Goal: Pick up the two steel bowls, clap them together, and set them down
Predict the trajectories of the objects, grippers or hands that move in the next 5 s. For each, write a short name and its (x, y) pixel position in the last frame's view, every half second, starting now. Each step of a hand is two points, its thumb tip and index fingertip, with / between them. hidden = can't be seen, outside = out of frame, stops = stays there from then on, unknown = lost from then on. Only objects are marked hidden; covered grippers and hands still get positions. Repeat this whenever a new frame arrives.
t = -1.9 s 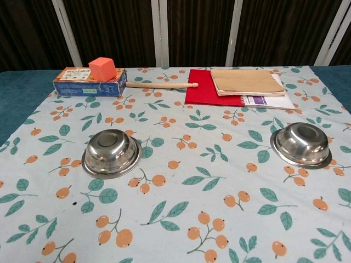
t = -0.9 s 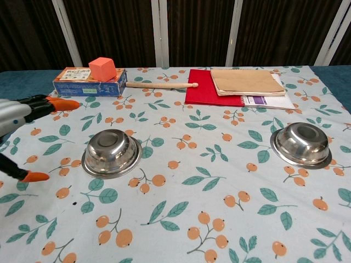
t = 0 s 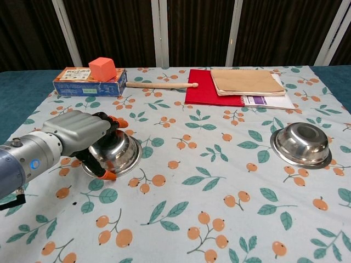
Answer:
steel bowl: (112, 153) (115, 152) (116, 146) (110, 123) (90, 120) (79, 127) (75, 135) (79, 133) (81, 133) (92, 103) (114, 84)
steel bowl: (301, 145) (301, 145) (301, 145) (301, 145) (301, 145) (301, 145) (301, 145) (300, 145) (302, 142) (313, 113) (328, 68)
left robot hand: (116, 178)/(128, 125) (117, 179)/(134, 130) (117, 171)/(133, 122) (112, 147)/(124, 96) (89, 146)/(107, 94) (76, 152)/(98, 103) (72, 159)/(95, 111) (76, 158)/(99, 111) (77, 158)/(99, 111) (92, 128)/(107, 74) (117, 114)/(126, 50)
right robot hand: outside outside outside outside (350, 153)/(318, 106) (325, 158)/(292, 112) (308, 161)/(279, 120) (301, 163)/(275, 124) (301, 159)/(277, 124) (308, 126)/(293, 89) (333, 56)/(305, 58)

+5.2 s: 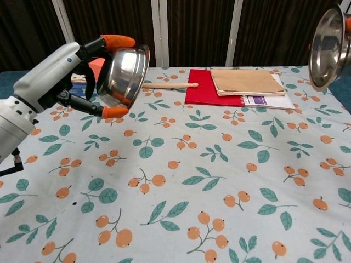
steel bowl: (124, 78) (156, 52) (187, 46) (205, 53) (207, 53) (206, 51) (208, 49) (193, 43) (167, 34) (190, 45) (192, 42)
steel bowl: (335, 48) (313, 50) (295, 50) (287, 50) (274, 58) (259, 60) (252, 56) (267, 50) (292, 44) (241, 49) (232, 47)
left robot hand: (128, 111)/(135, 42) (163, 94)/(168, 11) (193, 94)/(198, 1) (210, 101)/(216, 4) (212, 102)/(218, 3) (212, 100)/(217, 1) (214, 100)/(219, 0) (199, 94)/(205, 0) (173, 84)/(180, 0) (193, 96)/(202, 0) (199, 91)/(205, 0)
right robot hand: (346, 24)/(310, 47) (330, 20)/(284, 55) (308, 14)/(264, 57) (299, 10)/(255, 57) (283, 16)/(247, 64) (264, 13)/(237, 65) (257, 4)/(233, 60) (274, 0)/(244, 56) (304, 0)/(261, 54) (253, 0)/(225, 54) (241, 0)/(217, 50)

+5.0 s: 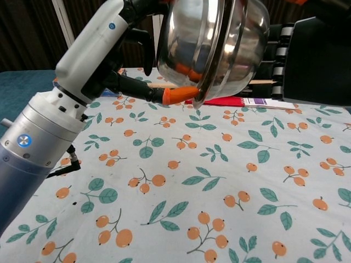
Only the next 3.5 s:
steel bowl: (192, 42) (161, 41) (131, 78) (112, 123) (113, 152) (106, 169) stops
steel bowl: (232, 47) (291, 47) (313, 99) (308, 149) (298, 176) (285, 198) (269, 226) (269, 226)
left robot hand: (199, 91)/(205, 0) (165, 90)/(175, 4) (129, 118)/(151, 34) (110, 153)/(131, 92) (109, 179)/(131, 124) (98, 190)/(121, 132) (91, 141)/(114, 85) (0, 145)/(21, 81)
right robot hand: (241, 0)/(217, 50) (301, 16)/(263, 46) (307, 97)/(305, 67) (301, 168)/(288, 119) (293, 197)/(275, 146) (284, 210)/(269, 157) (278, 208)/(256, 150) (344, 155)/(320, 80)

